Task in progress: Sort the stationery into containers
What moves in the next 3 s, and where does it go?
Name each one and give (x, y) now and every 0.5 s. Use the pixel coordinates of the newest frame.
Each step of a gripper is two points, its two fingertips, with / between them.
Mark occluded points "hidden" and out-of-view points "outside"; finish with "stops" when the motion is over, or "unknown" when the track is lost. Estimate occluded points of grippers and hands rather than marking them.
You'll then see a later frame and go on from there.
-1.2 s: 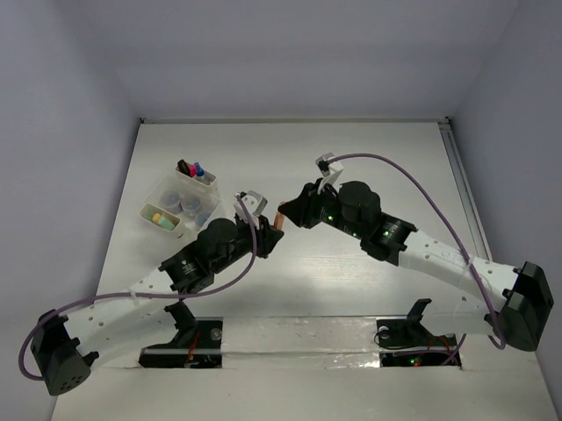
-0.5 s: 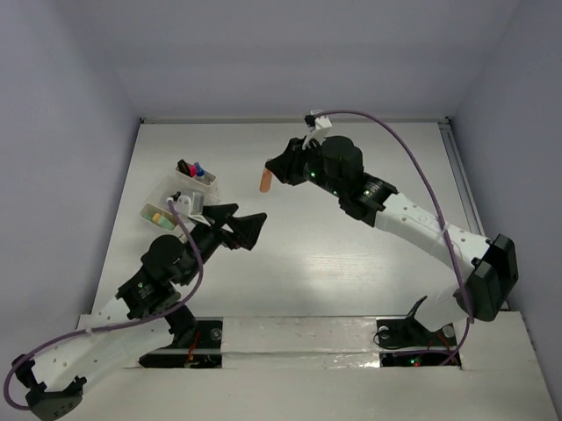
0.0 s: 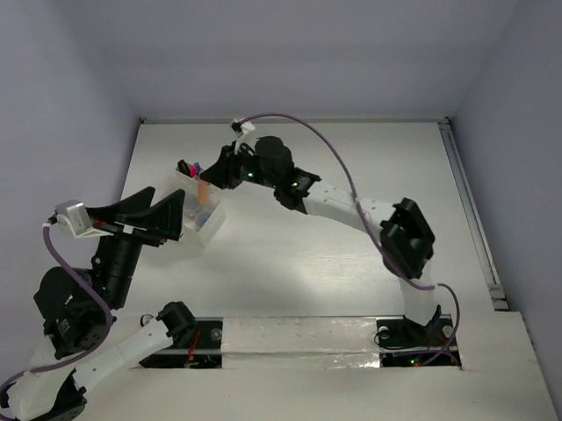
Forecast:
orange highlighter: (203, 189) (174, 193) (151, 199) hidden hidden (167, 216) hidden
robot's left gripper: (155, 186)/(185, 188) (137, 190)/(173, 188) (133, 191)/(170, 186) (131, 189)/(169, 185) (132, 186)/(169, 182) (137, 176)/(170, 173) (184, 173)/(216, 175)
robot's right gripper: (199, 175)/(203, 173) (143, 183)/(146, 179) (145, 196)/(148, 192) (148, 208)/(151, 203) (142, 213)/(155, 192) (208, 184)/(231, 161) (387, 186)/(410, 180)

